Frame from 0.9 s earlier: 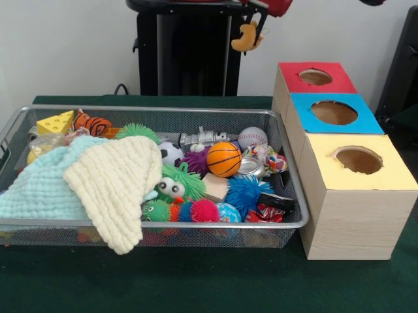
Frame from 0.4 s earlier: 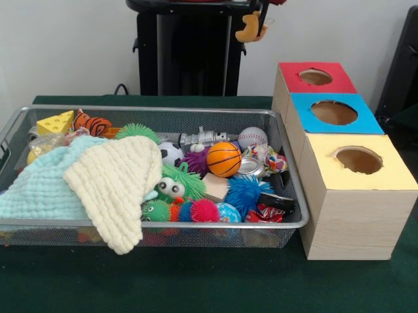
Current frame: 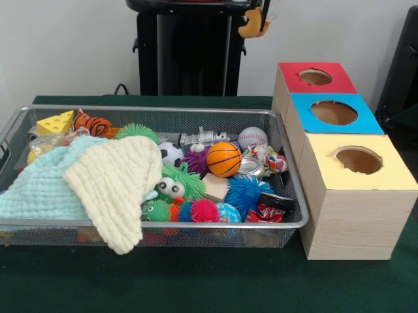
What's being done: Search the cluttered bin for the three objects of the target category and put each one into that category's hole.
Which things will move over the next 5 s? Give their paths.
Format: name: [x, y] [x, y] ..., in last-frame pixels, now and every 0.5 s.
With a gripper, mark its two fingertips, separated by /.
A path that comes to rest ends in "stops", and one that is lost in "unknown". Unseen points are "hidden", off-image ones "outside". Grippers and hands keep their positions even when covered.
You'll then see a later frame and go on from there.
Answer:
small orange plush toy: [253, 24] [271, 26] [277, 30] [268, 36] [263, 41] [261, 43] [259, 43] [260, 42] [269, 41] [275, 46] [277, 52]
gripper: [253, 30]/[253, 30] [272, 32]/[272, 32] [279, 34]/[278, 34] [267, 41]/[267, 41] [262, 48]/[262, 48] [261, 49]/[261, 49] [259, 48]/[259, 48] [258, 47]/[258, 47] [267, 42]/[267, 42] [280, 53]/[279, 53] [274, 58]/[274, 58]

